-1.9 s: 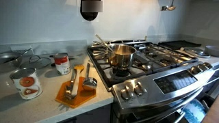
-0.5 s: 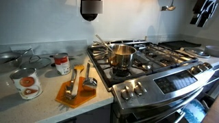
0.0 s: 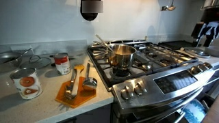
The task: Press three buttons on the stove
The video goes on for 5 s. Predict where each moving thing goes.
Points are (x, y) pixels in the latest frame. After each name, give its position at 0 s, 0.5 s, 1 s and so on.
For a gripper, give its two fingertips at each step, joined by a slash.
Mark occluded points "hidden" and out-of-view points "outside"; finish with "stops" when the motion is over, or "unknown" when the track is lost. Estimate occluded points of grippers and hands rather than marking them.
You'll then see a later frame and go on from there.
gripper: (205, 47)/(195, 47) (201, 56)/(189, 57) (201, 56)/(189, 57) (197, 63)/(187, 64) (195, 74)/(193, 74) (193, 78)/(193, 78) (189, 80)/(189, 80) (186, 80)/(186, 80) stops

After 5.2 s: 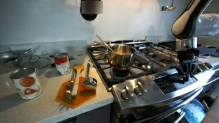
gripper: (185, 81)/(185, 81) (186, 81)/(186, 81) (186, 78)/(186, 78) (185, 78)/(185, 78) (186, 80)/(186, 80) (185, 81)/(185, 81) (184, 82)/(184, 82) (184, 82)/(183, 82) (183, 82)/(183, 82) (183, 82)/(183, 82) (183, 77)/(183, 77)

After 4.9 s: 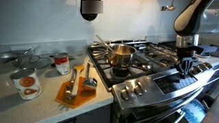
gripper: (183, 79)/(182, 79) (190, 66)/(189, 66) (193, 68)/(193, 68) (193, 74)/(193, 74) (190, 78)/(190, 78) (187, 80)/(187, 80) (185, 80)/(185, 80) (184, 76)/(184, 76) stops

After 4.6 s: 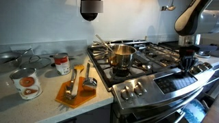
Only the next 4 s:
gripper: (184, 76)/(184, 76) (184, 76)/(184, 76) (185, 76)/(184, 76) (185, 77)/(185, 77) (185, 77)/(185, 77) (185, 76)/(185, 76) (189, 61)/(187, 61) (190, 36)/(182, 39) (198, 21)/(185, 24)

